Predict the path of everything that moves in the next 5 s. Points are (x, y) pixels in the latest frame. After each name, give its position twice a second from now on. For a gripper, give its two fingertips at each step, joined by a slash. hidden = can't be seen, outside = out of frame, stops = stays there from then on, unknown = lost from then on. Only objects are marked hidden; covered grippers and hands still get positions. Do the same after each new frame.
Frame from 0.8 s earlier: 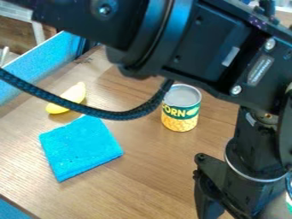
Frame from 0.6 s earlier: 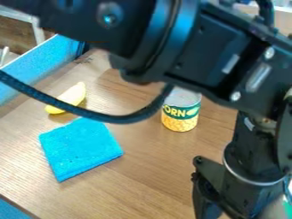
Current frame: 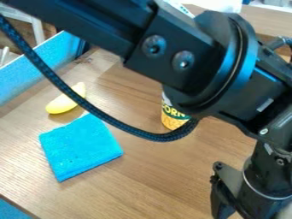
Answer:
small green toy: hidden hidden hidden hidden (283, 208) (287, 207) hidden (287, 205) (287, 206) (289, 204) (290, 202)
black robot gripper: (218, 217)/(265, 217) (231, 210)/(276, 217) (243, 209)/(282, 217) (254, 207)/(288, 217) (264, 205)/(290, 217) (269, 206)/(290, 217) (255, 211)/(290, 217) (270, 210)/(290, 217) (267, 217)/(290, 217) (270, 217)/(290, 217) (274, 216)/(290, 217)

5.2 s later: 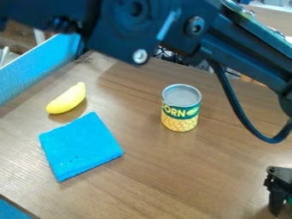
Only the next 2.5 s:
small green toy: (290, 201) hidden hidden (269, 156) (242, 146) (237, 136)
black robot gripper: (275, 216)/(290, 217) (281, 217)/(290, 217) (276, 204)/(289, 206) (257, 173)/(278, 178) (232, 160)/(250, 164) (228, 148)/(243, 151)

